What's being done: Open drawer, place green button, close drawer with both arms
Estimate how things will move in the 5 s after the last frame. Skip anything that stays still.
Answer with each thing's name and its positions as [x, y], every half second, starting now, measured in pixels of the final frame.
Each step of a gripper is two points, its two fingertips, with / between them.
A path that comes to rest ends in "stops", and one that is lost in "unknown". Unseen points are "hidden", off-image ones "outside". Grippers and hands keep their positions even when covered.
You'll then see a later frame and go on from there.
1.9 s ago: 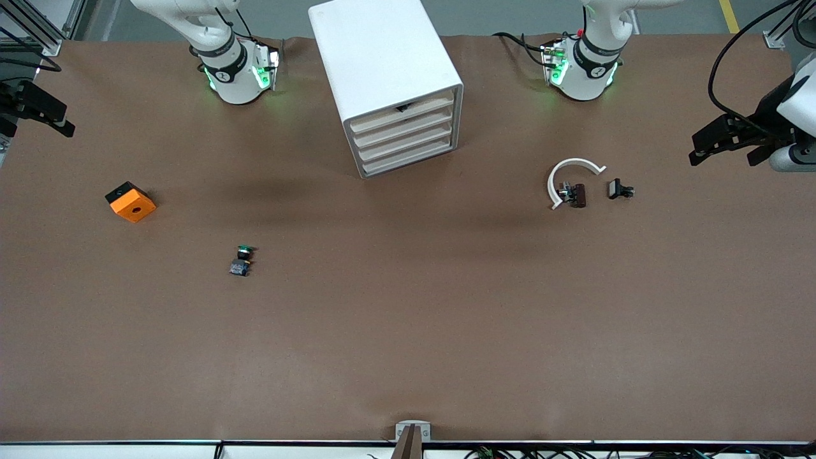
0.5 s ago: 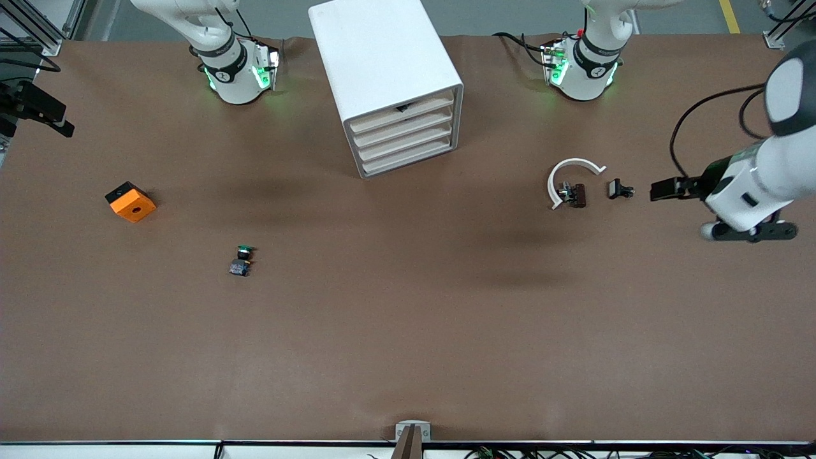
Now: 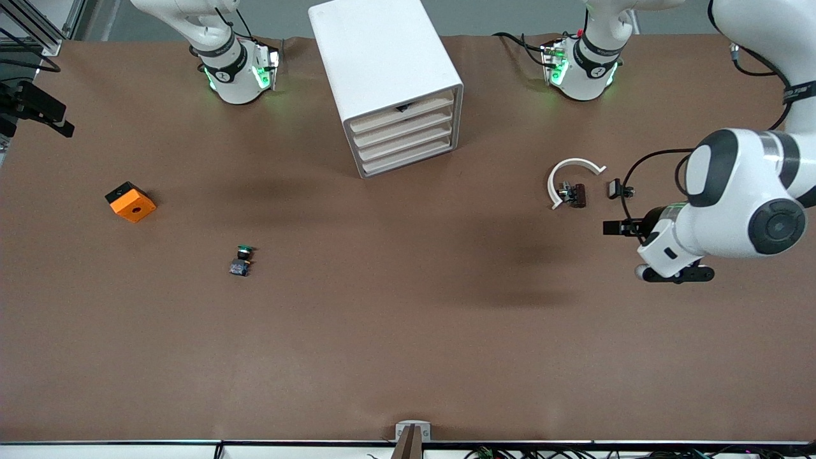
robot's left gripper: [607, 228]/[647, 228] [561, 243]/[598, 234] [533, 255]/[560, 231] [512, 249]/[532, 219] [499, 229]/[512, 198] [490, 213]/[498, 183] [479, 198]/[485, 171] [468, 192]/[472, 168] [460, 181]/[463, 165] [447, 170]/[450, 154] [442, 164]/[444, 148]
robot's right gripper: [16, 132]/[70, 133] [16, 132]/[70, 133] [15, 132]/[69, 133] [14, 132]/[68, 133] [42, 155]/[92, 155] [62, 201]/[108, 203] [150, 238]/[189, 245] [178, 263]/[212, 271] [195, 272]/[226, 281] [213, 272]/[243, 280] [223, 265]/[252, 272]

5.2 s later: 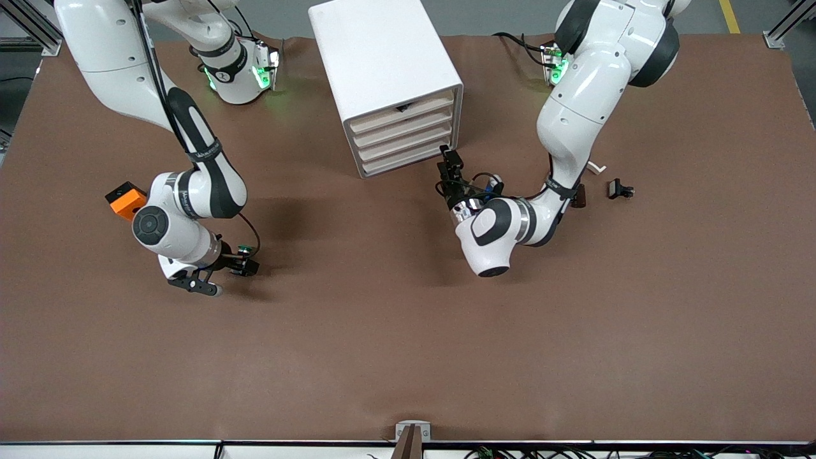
green push button: [241, 261] [241, 261] [237, 256] [202, 234] [183, 200] [227, 190] [271, 180] [321, 176] [383, 167] [415, 167] [423, 169]
white cabinet drawer: [395, 116] [395, 116] [395, 116] [395, 116] [395, 116] [397, 121] [400, 127] [403, 135] [407, 148] [411, 158] [412, 160]
robot's left gripper: [439, 161]/[442, 145] [433, 151]/[435, 136] [429, 143]/[431, 128] [426, 129]/[426, 123] [426, 126]/[426, 125] [428, 131]/[428, 129] [432, 142]/[432, 140] [435, 150]/[436, 149] [439, 168]/[439, 165] [443, 184]/[443, 180] [442, 188]/[443, 179]
robot's right gripper: [223, 263]/[252, 270] [230, 261]/[250, 267] [233, 257]/[246, 261] [195, 233]/[209, 240] [178, 197]/[191, 208] [210, 172]/[222, 186] [265, 170]/[276, 184] [315, 176]/[325, 190] [379, 164]/[388, 177] [407, 166]/[416, 178] [419, 164]/[427, 176]

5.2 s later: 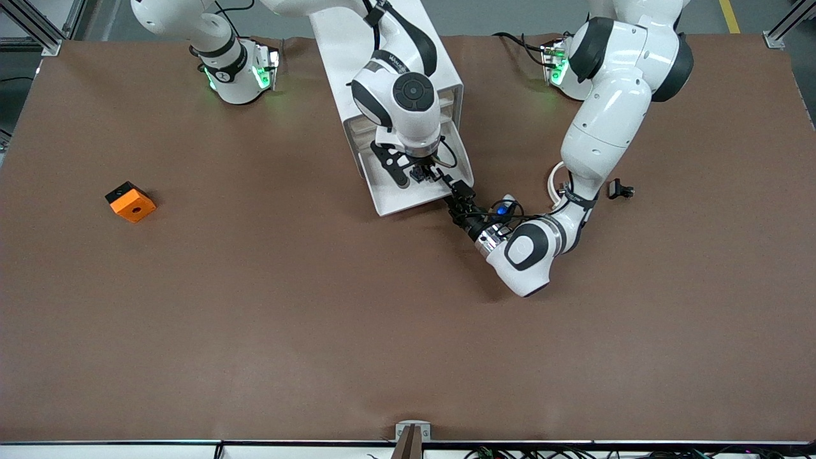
robot's left gripper: [442, 190]/[444, 177] [443, 196]/[445, 176] [445, 201]/[450, 179] [451, 210]/[460, 185] [458, 216]/[473, 188] [463, 233]/[484, 206] [450, 237]/[476, 216] [441, 238]/[470, 222] [427, 237]/[458, 225] [421, 226]/[452, 217] [418, 213]/[450, 205]
robot's right gripper: [419, 165]/[428, 177] [419, 165]/[428, 176] [419, 164]/[428, 175] [418, 160]/[434, 178] [410, 165]/[434, 188] [319, 179]/[354, 202] [179, 173]/[222, 188] [95, 170]/[142, 179] [91, 172]/[139, 178] [90, 175]/[137, 182] [77, 177]/[125, 182]

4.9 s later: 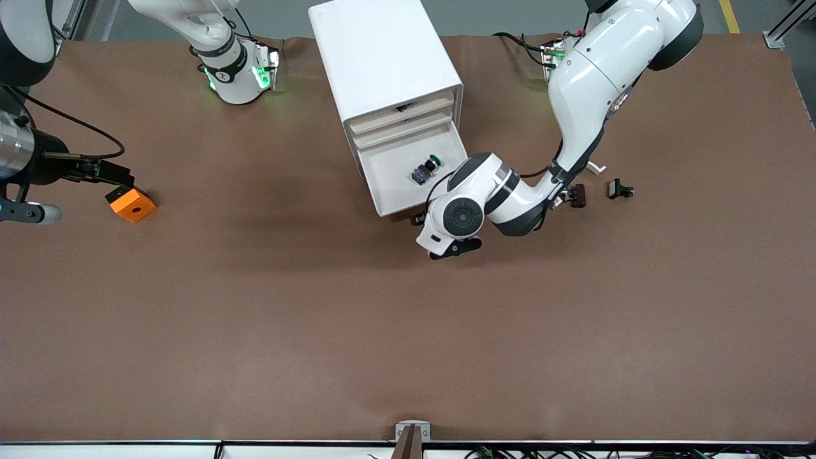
green push button: [426, 170] [423, 162] [418, 150] [414, 140] hidden hidden hidden hidden hidden hidden hidden
white cabinet drawer: [412, 161] [409, 153] [404, 141] [399, 127] [396, 119] stops
robot's left gripper: [421, 216]/[452, 207] [414, 204]/[445, 197] [406, 190]/[437, 181] [398, 174]/[429, 164] [392, 161]/[422, 150] [389, 156]/[419, 145] [391, 161]/[422, 151] [420, 204]/[451, 192] [472, 250]/[505, 237] [518, 249]/[556, 240] [573, 241]/[615, 238]
robot's right gripper: [82, 177]/[130, 182] [55, 176]/[104, 183] [35, 169]/[86, 177] [20, 166]/[70, 177] [2, 157]/[49, 168] [1, 143]/[55, 149] [5, 134]/[59, 140] [15, 113]/[67, 119] [21, 111]/[72, 117] [26, 110]/[76, 120] [28, 109]/[78, 118]

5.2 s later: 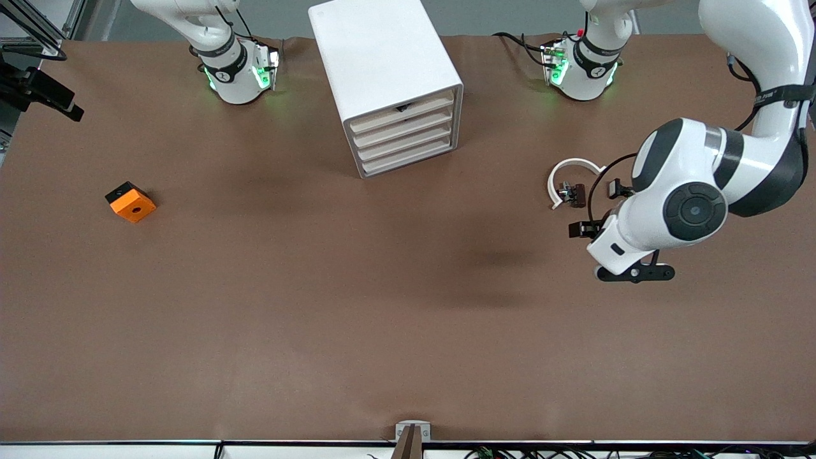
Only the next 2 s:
robot's left gripper: [579, 233]/[622, 231] [610, 216]/[655, 216] [644, 188]/[694, 188] [685, 152]/[741, 149] [692, 161]/[748, 158]

